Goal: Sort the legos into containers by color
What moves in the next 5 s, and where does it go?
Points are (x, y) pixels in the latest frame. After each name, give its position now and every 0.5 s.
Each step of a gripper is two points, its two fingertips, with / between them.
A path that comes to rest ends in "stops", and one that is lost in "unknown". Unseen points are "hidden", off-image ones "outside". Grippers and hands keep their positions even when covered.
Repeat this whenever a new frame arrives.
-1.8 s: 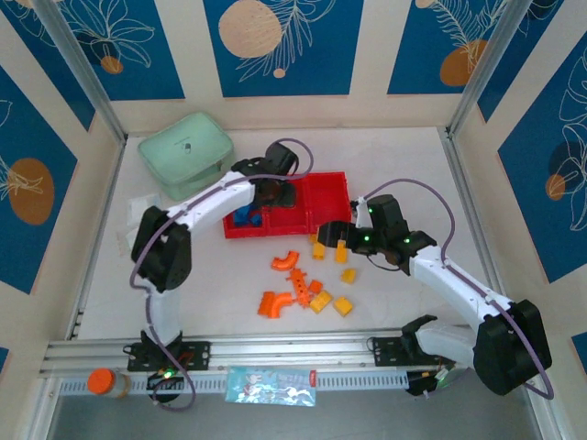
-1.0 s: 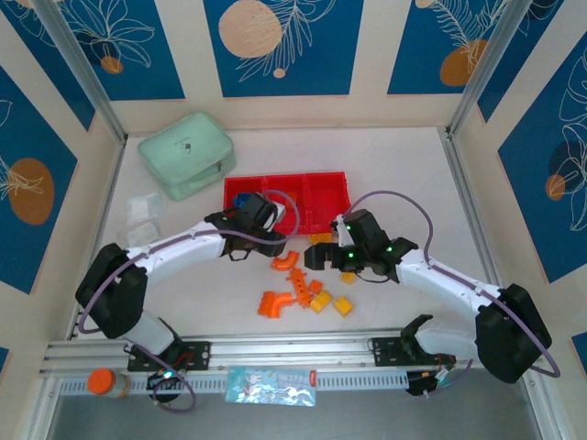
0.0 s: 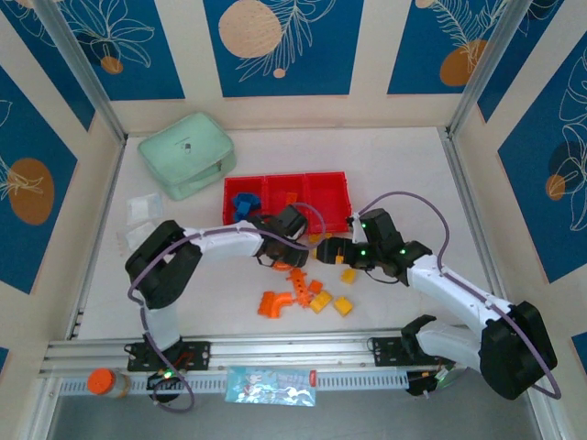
orange curved tube: (285, 261) (281, 260) (284, 224) (290, 214) stops
robot's left gripper: (285, 253)/(301, 259) (288, 253)/(296, 256) (288, 217)/(296, 219) (285, 192)/(297, 192) (280, 200)/(295, 200) (272, 256)/(291, 255) (284, 280)/(306, 279) (293, 283)/(312, 282) (293, 281)/(306, 280) (286, 283)/(301, 283) (292, 286)/(304, 285)
robot's right gripper: (319, 253)/(345, 257) (321, 253)/(346, 257) (321, 240)/(346, 245) (323, 235)/(348, 240) (320, 236)/(345, 240) (321, 259)/(347, 262) (326, 260)/(352, 264) (330, 259)/(355, 264) stops

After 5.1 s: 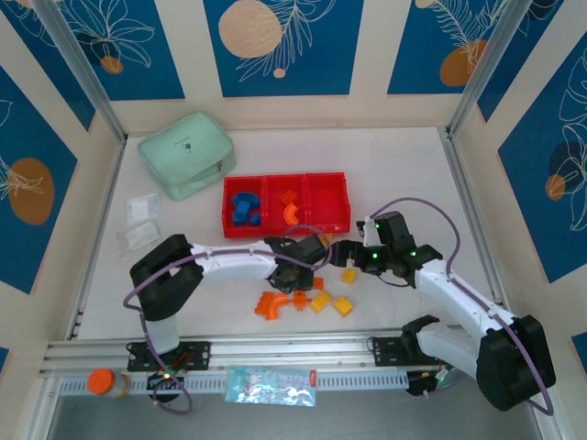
long orange lego piece: (297, 290) (291, 247) (286, 212) (282, 204) (279, 209) (279, 209) (279, 209) (279, 209) (279, 209) hidden hidden
robot's left gripper: (294, 285)/(304, 285) (291, 265)/(301, 265) (278, 196)/(288, 194) (277, 193)/(293, 192) (295, 232)/(316, 233) (307, 274)/(329, 279) (309, 279)/(329, 283) (311, 280)/(323, 282) (305, 267)/(315, 269) (281, 198)/(291, 198) (279, 192)/(295, 193)
robot's right gripper: (329, 256)/(353, 262) (328, 243)/(353, 248) (327, 236)/(352, 242) (330, 231)/(355, 237) (339, 235)/(364, 244) (352, 244)/(376, 256) (353, 242)/(376, 255) (352, 243)/(374, 256) (349, 241)/(371, 253) (331, 242)/(355, 251) (328, 236)/(353, 244)

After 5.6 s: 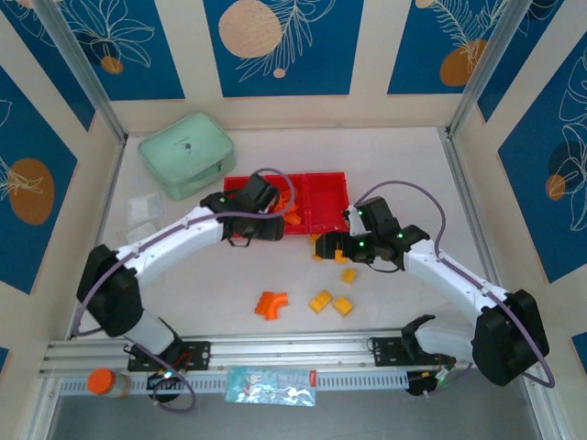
orange rectangular brick: (264, 303) (264, 303) (264, 303) (264, 303) (261, 303) (260, 301) hidden hidden hidden hidden (289, 194)
robot's left gripper: (259, 228)/(278, 230) (246, 269)/(269, 274) (258, 283)/(279, 289) (257, 295)/(274, 299) (258, 299)/(270, 302) (258, 297)/(269, 300) (263, 255)/(274, 257) (276, 198)/(289, 199) (270, 197)/(289, 199) (254, 239)/(276, 245) (257, 280)/(281, 289)
robot's right gripper: (319, 250)/(346, 253) (304, 271)/(331, 268) (303, 271)/(330, 268) (303, 270)/(331, 268) (303, 270)/(331, 268) (303, 270)/(331, 268) (309, 260)/(337, 261) (321, 241)/(348, 245) (322, 240)/(348, 244) (310, 263)/(336, 262) (310, 269)/(337, 268)

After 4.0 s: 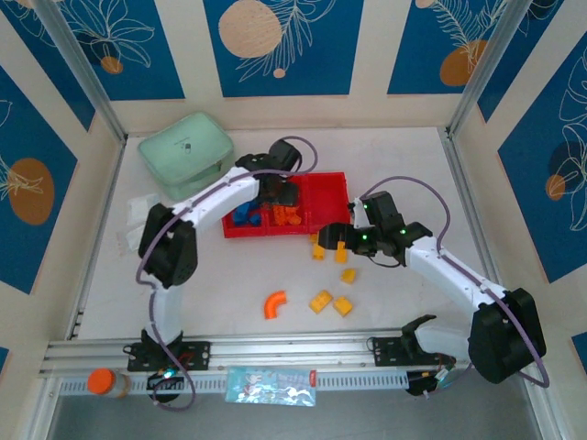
orange curved tube: (274, 303) (274, 303) (274, 303) (274, 303) (274, 303) (273, 302) (277, 257) (282, 225) (287, 200) stops
robot's left gripper: (270, 197)/(289, 199) (254, 240)/(276, 246) (257, 280)/(281, 290) (264, 294)/(289, 305) (264, 300)/(281, 307) (267, 300)/(278, 305) (269, 261)/(279, 264) (276, 195)/(287, 196) (271, 181)/(291, 184) (246, 221)/(275, 224) (239, 245)/(269, 248)
robot's right gripper: (322, 240)/(348, 244) (310, 264)/(336, 263) (310, 269)/(337, 268) (314, 267)/(341, 267) (315, 265)/(341, 266) (316, 264)/(342, 265) (322, 246)/(348, 250) (331, 239)/(356, 246) (324, 238)/(351, 242) (311, 249)/(341, 249) (308, 251)/(331, 250)

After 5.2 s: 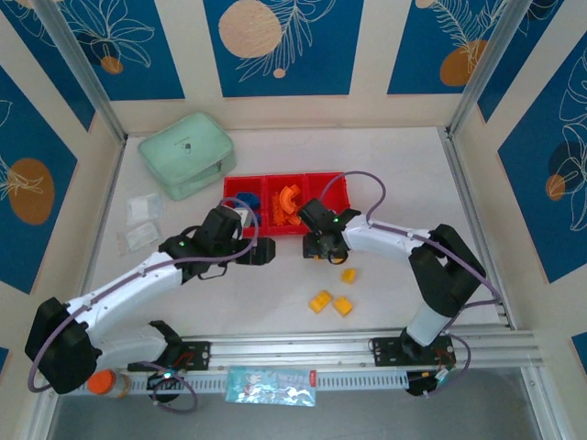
small yellow square brick: (318, 251) hidden hidden hidden hidden hidden (325, 193) (325, 193) (325, 193) (325, 193) hidden
robot's left gripper: (241, 247)/(271, 248) (242, 247)/(271, 248) (243, 244)/(273, 245) (257, 224)/(288, 224) (260, 219)/(290, 219) (250, 233)/(281, 232) (246, 236)/(277, 235) (242, 237)/(273, 236) (238, 237)/(269, 236) (238, 238)/(269, 237) (248, 229)/(279, 228)
robot's right gripper: (313, 250)/(332, 250) (313, 250)/(327, 249) (313, 240)/(323, 239) (318, 200)/(329, 200) (320, 202)/(339, 202) (315, 245)/(338, 242) (307, 240)/(334, 234) (294, 250)/(319, 241) (295, 252)/(311, 244) (299, 246)/(308, 242) (322, 204)/(331, 203)

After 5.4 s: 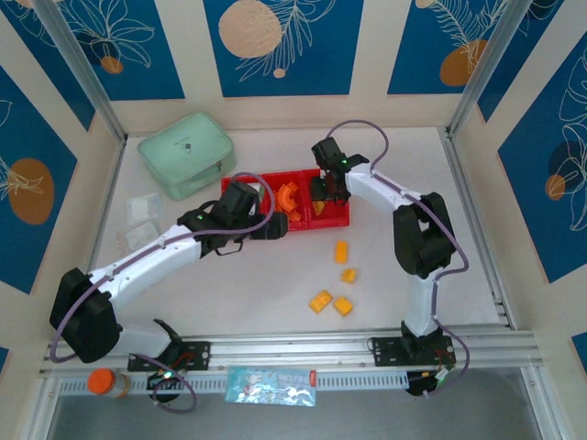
yellow rectangular brick: (341, 251) (341, 251) (341, 251) (341, 251) (339, 250) (332, 215) (329, 200) (331, 209) stops
small yellow sloped brick: (349, 275) (349, 275) (349, 275) (349, 275) (349, 275) (349, 275) (349, 275) (349, 275) (349, 275) (349, 275) (344, 261)
robot's left gripper: (251, 224)/(283, 224) (249, 226)/(280, 226) (250, 246)/(280, 248) (251, 247)/(281, 248) (251, 247)/(281, 248) (255, 231)/(286, 233) (255, 225)/(286, 226) (255, 227)/(286, 229) (260, 244)/(290, 245) (271, 249)/(301, 250) (271, 250)/(301, 251)
robot's right gripper: (318, 196)/(333, 194) (325, 212)/(344, 210) (335, 251)/(358, 252) (334, 254)/(351, 255) (337, 254)/(346, 253) (327, 206)/(335, 206) (323, 191)/(337, 191) (327, 200)/(347, 200) (339, 246)/(365, 248) (336, 264)/(360, 268) (343, 270)/(353, 272)

